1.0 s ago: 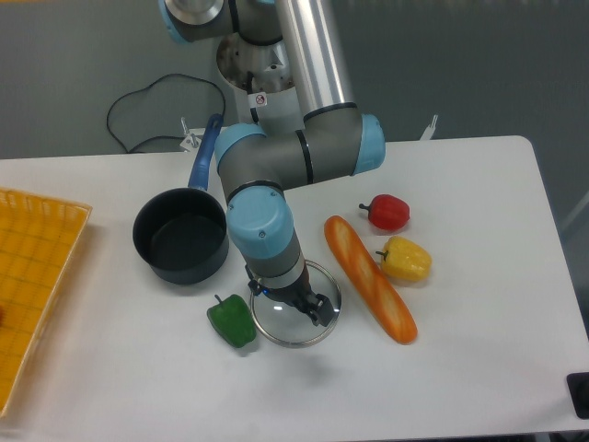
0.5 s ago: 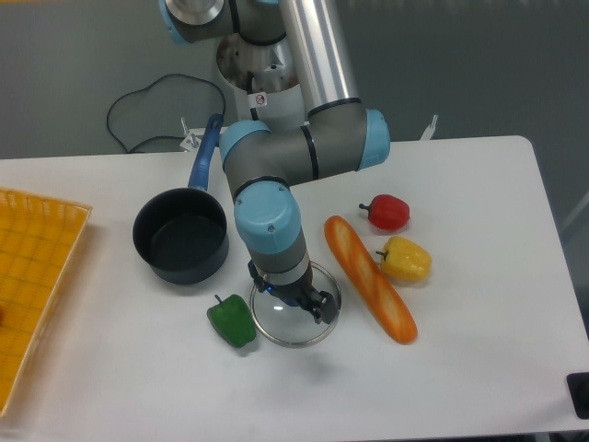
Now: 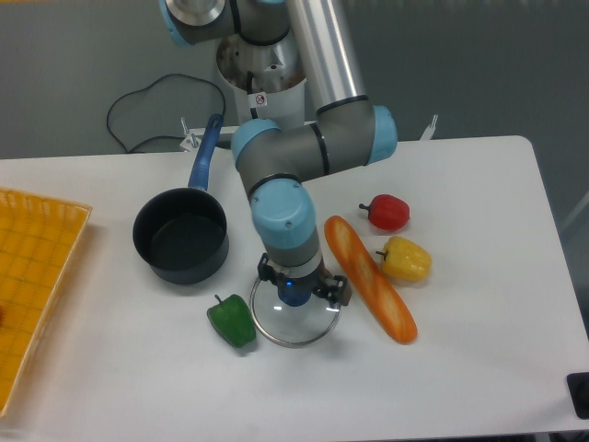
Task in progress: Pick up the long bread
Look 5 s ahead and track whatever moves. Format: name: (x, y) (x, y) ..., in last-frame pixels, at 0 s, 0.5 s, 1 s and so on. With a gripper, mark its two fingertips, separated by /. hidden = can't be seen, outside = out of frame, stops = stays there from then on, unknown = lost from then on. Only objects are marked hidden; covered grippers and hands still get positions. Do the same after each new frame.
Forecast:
long orange baguette: (370, 279) (370, 279) (370, 279) (370, 279) (370, 279) (370, 279) (370, 279) (372, 279) (371, 277) (367, 274) (342, 272)
gripper: (331, 303)/(285, 287) (375, 289)/(325, 292) (410, 297)/(360, 304) (424, 293)/(377, 304) (425, 298)/(378, 309) (420, 301)/(374, 311) (411, 305)/(374, 312) (407, 306)/(376, 311) (394, 307)/(387, 308) (392, 303)/(391, 303) (370, 294)/(369, 294)

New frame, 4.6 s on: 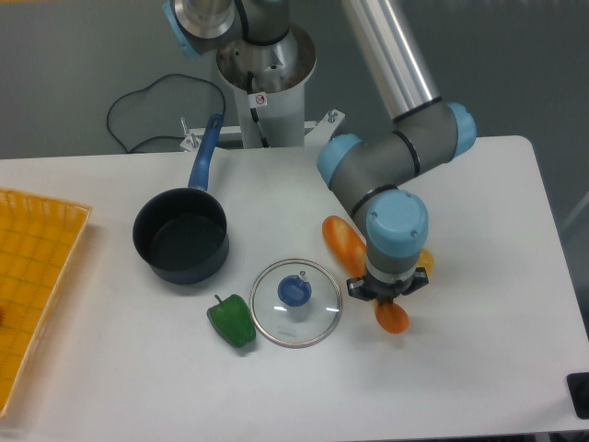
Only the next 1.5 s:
long orange baguette: (364, 274) (336, 271) (307, 268) (283, 272)
gripper: (386, 301)/(385, 301) (358, 295)/(357, 295) (314, 286)/(312, 286) (276, 295)/(275, 294)

